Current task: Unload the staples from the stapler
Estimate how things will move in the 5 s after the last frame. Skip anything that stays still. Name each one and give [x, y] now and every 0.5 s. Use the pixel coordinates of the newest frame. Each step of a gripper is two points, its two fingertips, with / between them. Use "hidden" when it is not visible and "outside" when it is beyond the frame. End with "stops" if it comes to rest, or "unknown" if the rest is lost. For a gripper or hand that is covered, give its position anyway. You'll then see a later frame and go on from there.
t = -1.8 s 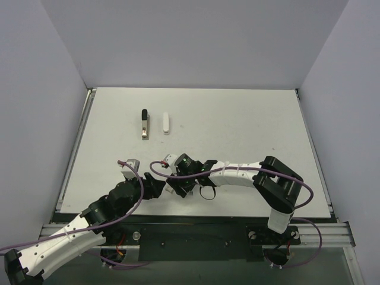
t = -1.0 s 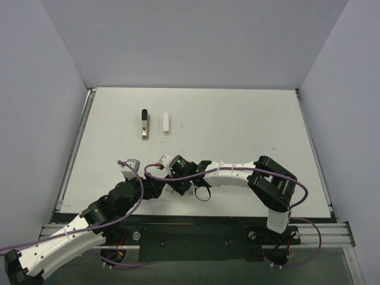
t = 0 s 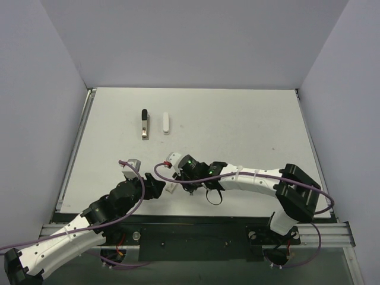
robot's right gripper: [185, 185]/[188, 181] [204, 179]/[208, 176] [210, 177]/[214, 175] [212, 177]/[217, 176] [213, 179]/[218, 179] [213, 179]/[218, 180] [212, 180]/[219, 180] [201, 183]/[210, 181] [190, 191]/[200, 189] [184, 194]/[195, 192] [186, 194]/[193, 192]

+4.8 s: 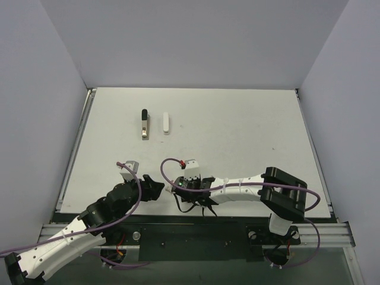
robot's right gripper: [185, 194]/[193, 192] [188, 192]/[192, 192] [191, 190]/[194, 190] [208, 180]/[211, 180] [217, 179]/[220, 179] [218, 178]/[222, 179] [219, 179]/[223, 180] [221, 176]/[226, 177] [226, 180]/[231, 181] [224, 181]/[228, 181] [221, 182]/[226, 182]

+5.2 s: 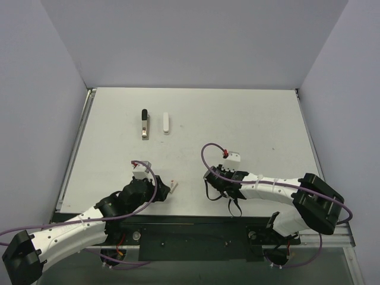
small white staple box: [172, 186] [172, 186] [172, 186] [172, 186] [173, 185] [173, 183] [173, 182] [173, 184] [174, 189] [178, 193] [181, 195]
small staple tray: [207, 179] [207, 179] [206, 179] [203, 180] [197, 179] [189, 179] [182, 179] hidden hidden hidden hidden
robot's left gripper: [156, 187]/[169, 188] [156, 187]/[169, 188] [157, 192]/[168, 192] [164, 193]/[164, 193] [167, 189]/[167, 189] [165, 185]/[165, 185] [167, 183]/[167, 183] [167, 183]/[167, 183] [169, 189]/[169, 189] [172, 195]/[172, 195] [175, 197]/[175, 197]
robot's right gripper: [220, 181]/[225, 182] [222, 182]/[223, 182] [220, 181]/[221, 181] [209, 177]/[211, 177] [203, 177]/[204, 177] [193, 174]/[194, 174] [188, 176]/[189, 175] [186, 179]/[188, 178] [188, 182]/[189, 182] [191, 186]/[192, 186] [191, 192]/[192, 191]

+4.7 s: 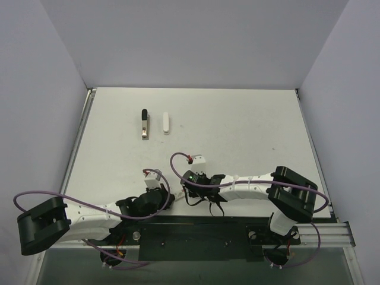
robot's left gripper: [174, 196]/[174, 196] [177, 197]/[177, 197] [177, 197]/[177, 197] [178, 196]/[178, 196] [179, 196]/[179, 196] [179, 196]/[179, 196] [177, 196]/[177, 196] [169, 198]/[169, 198] [158, 196]/[170, 198] [157, 188]/[173, 190] [155, 182]/[172, 184]
robot's right gripper: [191, 189]/[192, 188] [192, 194]/[194, 194] [193, 192]/[198, 191] [202, 194]/[204, 193] [199, 196]/[201, 196] [193, 195]/[195, 195] [192, 195]/[194, 194] [197, 193]/[201, 193] [206, 183]/[226, 181] [218, 180]/[242, 178] [223, 169]/[249, 168]

